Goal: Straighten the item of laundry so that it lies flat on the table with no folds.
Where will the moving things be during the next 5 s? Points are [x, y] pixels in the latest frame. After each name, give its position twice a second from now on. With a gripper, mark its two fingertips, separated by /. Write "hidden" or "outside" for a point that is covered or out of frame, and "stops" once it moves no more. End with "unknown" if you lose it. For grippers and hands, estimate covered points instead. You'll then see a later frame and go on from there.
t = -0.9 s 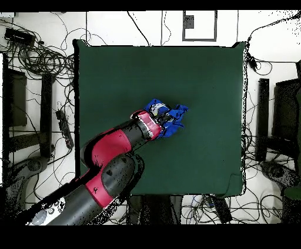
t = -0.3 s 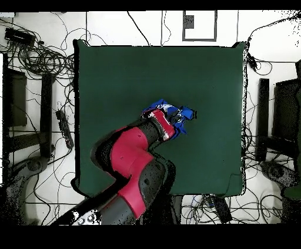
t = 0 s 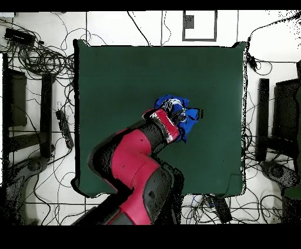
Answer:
blue printed T-shirt: [177, 116] [178, 114] [165, 110] [149, 110] [141, 113] [133, 119] [119, 125] [113, 122] [129, 108] [143, 99] [148, 101]
gripper: [185, 112]/[185, 112] [187, 110]/[187, 110] [167, 105]/[167, 105] [141, 106]/[141, 106] [130, 115]/[130, 115] [128, 121]/[128, 121] [113, 125]/[113, 125] [108, 120]/[108, 120] [148, 93]/[148, 93] [163, 100]/[163, 100] [177, 103]/[177, 103]

